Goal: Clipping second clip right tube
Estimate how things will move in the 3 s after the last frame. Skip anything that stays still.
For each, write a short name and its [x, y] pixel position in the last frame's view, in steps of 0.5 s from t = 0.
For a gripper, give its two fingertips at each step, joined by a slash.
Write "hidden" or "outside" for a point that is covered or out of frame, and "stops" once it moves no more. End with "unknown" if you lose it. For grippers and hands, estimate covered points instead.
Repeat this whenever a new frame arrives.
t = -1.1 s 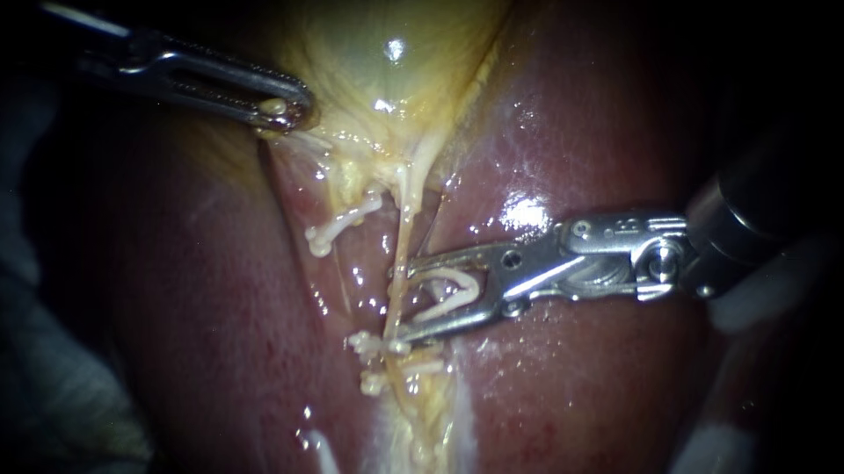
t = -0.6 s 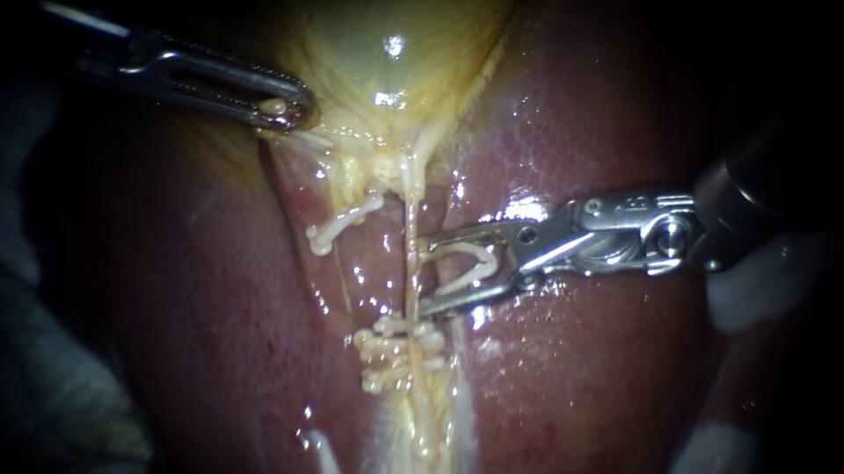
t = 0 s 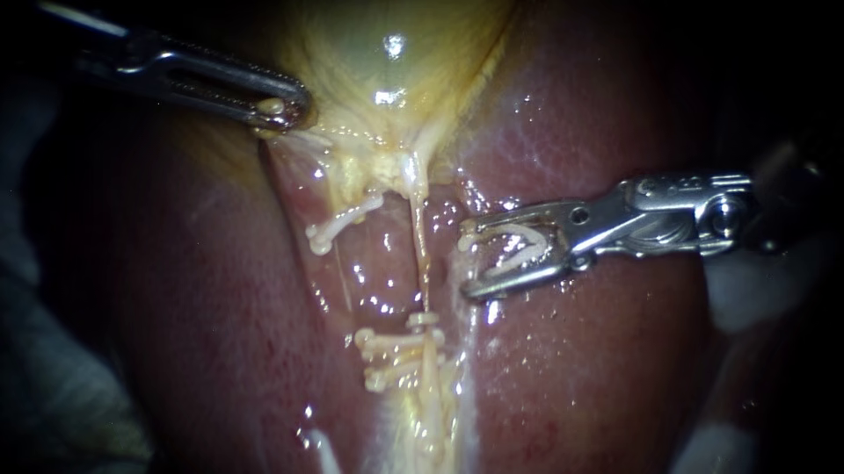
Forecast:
white surgical clip: [506, 252] [489, 262] [472, 273] [451, 284] [425, 298] [420, 317] [410, 324]
white surgical clip: [422, 320] [418, 321] [414, 323] [413, 325] [418, 334] [420, 358] [417, 365]
right gripper: [466, 225]/[466, 292] [451, 240]/[447, 299] [437, 254]/[429, 305] [419, 269]/[407, 313] [391, 284]/[380, 327] [385, 307]/[377, 344] [373, 320]/[369, 337]

